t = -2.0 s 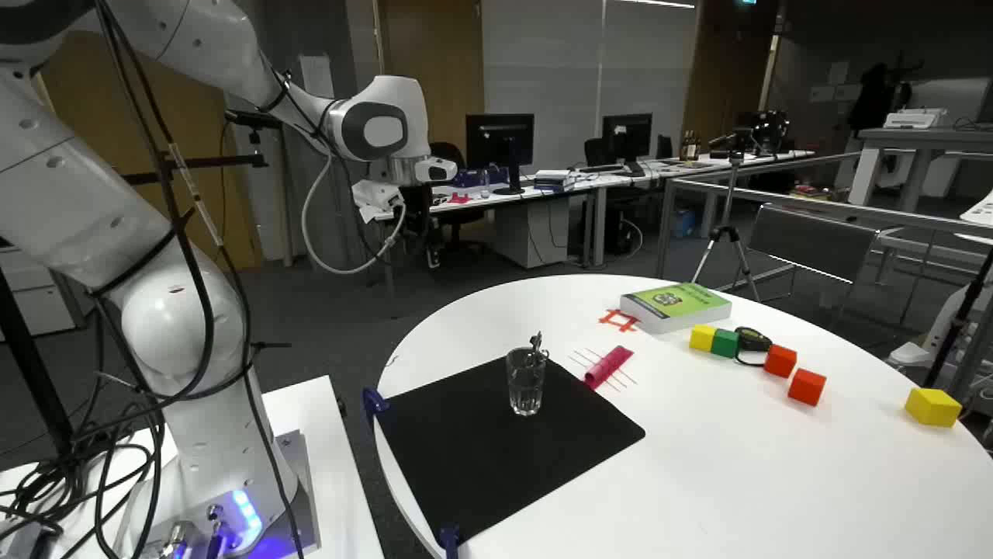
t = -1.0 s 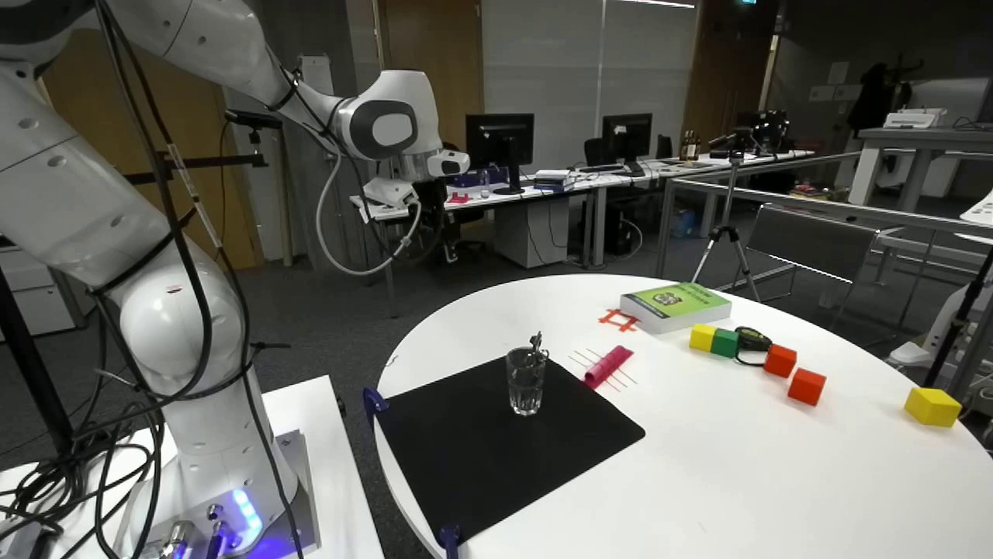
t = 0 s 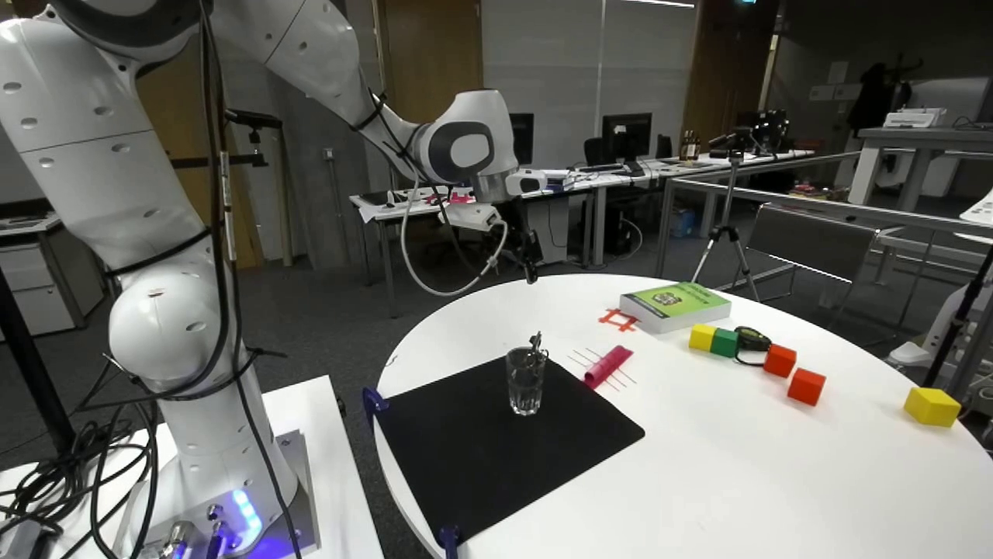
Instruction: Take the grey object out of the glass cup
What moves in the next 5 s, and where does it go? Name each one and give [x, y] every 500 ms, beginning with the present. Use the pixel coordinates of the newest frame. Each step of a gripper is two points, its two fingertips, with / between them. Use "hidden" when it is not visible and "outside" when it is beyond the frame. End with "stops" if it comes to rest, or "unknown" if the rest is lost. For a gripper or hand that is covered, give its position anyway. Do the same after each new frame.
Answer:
flat grey rectangular object: [529, 370] [529, 370] [529, 370] [529, 370] [529, 370] [529, 370] [529, 370] [529, 367] [529, 360] [527, 340] [524, 319]
gripper: [534, 283]/[505, 274] [533, 288]/[496, 286] [544, 303]/[500, 303] [545, 301]/[501, 302] [546, 311]/[503, 313] [554, 329]/[511, 330] [557, 341]/[522, 342] [545, 346]/[535, 347] [543, 337]/[533, 338] [539, 316]/[530, 318] [533, 294]/[523, 296]

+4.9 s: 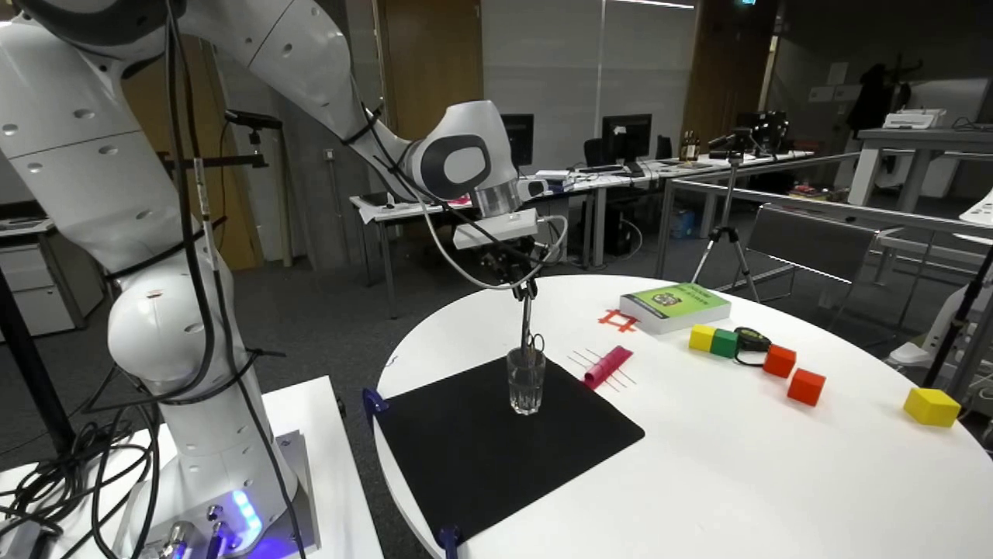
flat grey rectangular object: [526, 323] [514, 297] [492, 286] [493, 286] [495, 286] [497, 286] [500, 286] [502, 287] [501, 300] [500, 313] [498, 326]
gripper: [534, 297]/[525, 299] [520, 276]/[512, 277] [496, 269]/[490, 268] [479, 274]/[477, 272] [476, 279]/[476, 275] [488, 280]/[489, 274] [490, 281]/[492, 276] [489, 283]/[492, 276] [496, 285]/[500, 278] [491, 308]/[496, 302] [480, 318]/[484, 311]

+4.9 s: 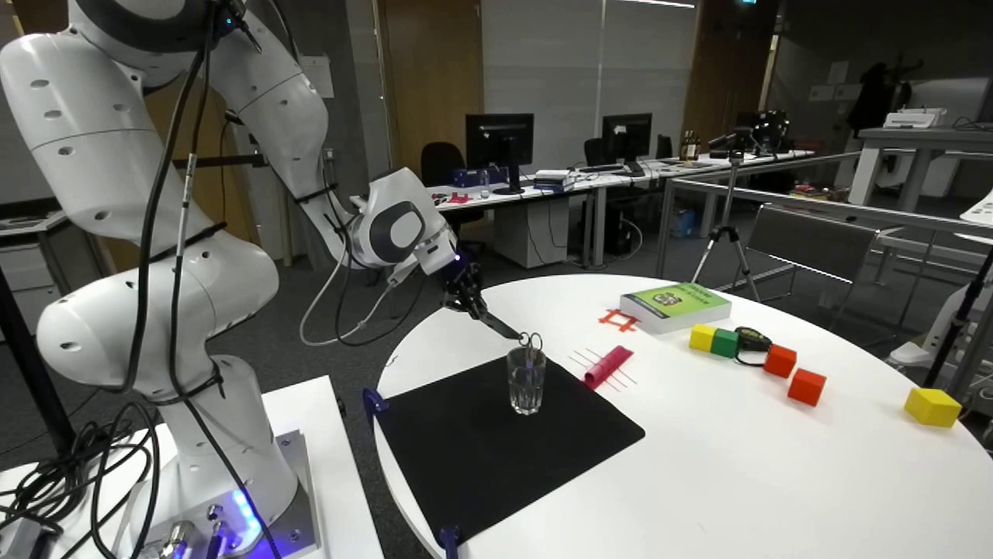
flat grey rectangular object: [498, 325] [497, 334] [495, 342] [495, 350] [499, 360] [502, 369] stops
gripper: [481, 317]/[485, 310] [481, 325]/[485, 319] [478, 336]/[482, 330] [482, 337]/[486, 331] [488, 344]/[492, 338] [490, 357]/[500, 344] [488, 368]/[506, 343] [487, 360]/[504, 335] [485, 341]/[498, 316] [496, 318]/[500, 296] [505, 301]/[498, 284]

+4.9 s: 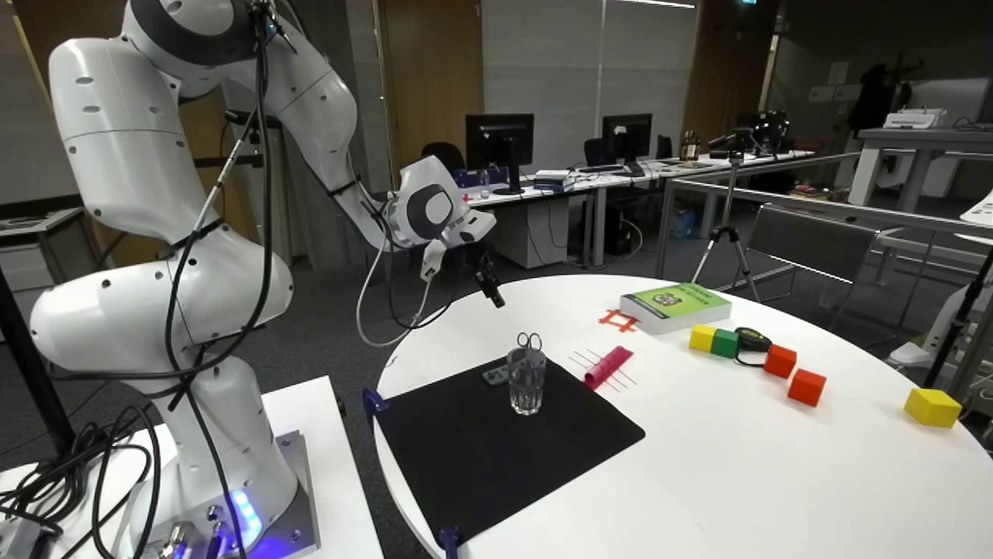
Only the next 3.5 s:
gripper: [503, 304]/[499, 286] [510, 298]/[496, 282] [510, 297]/[492, 281] [510, 284]/[489, 268] [503, 255]/[480, 240] stops

